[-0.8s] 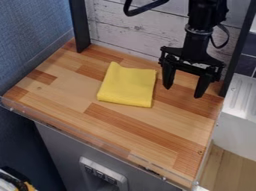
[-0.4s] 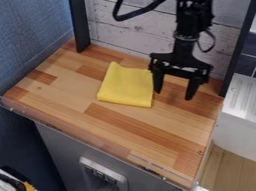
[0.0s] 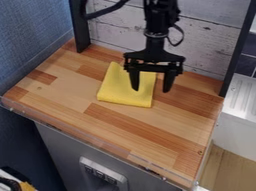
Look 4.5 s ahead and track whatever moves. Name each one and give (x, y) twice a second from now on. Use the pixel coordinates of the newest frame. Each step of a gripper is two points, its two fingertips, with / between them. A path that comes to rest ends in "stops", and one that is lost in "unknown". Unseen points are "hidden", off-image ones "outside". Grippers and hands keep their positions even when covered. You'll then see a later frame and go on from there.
folded yellow cloth: (128, 86) (128, 86) (128, 86) (128, 86) (128, 86) (127, 86) (124, 89) (107, 94) (103, 95) (103, 95)
black robot gripper: (136, 91)/(165, 92) (123, 87)/(151, 84) (123, 80)/(140, 78) (126, 79)/(135, 78) (129, 84)/(133, 84) (128, 88)/(132, 88) (124, 91)/(128, 91) (105, 95)/(109, 95) (93, 71)/(107, 75) (89, 40)/(109, 45)

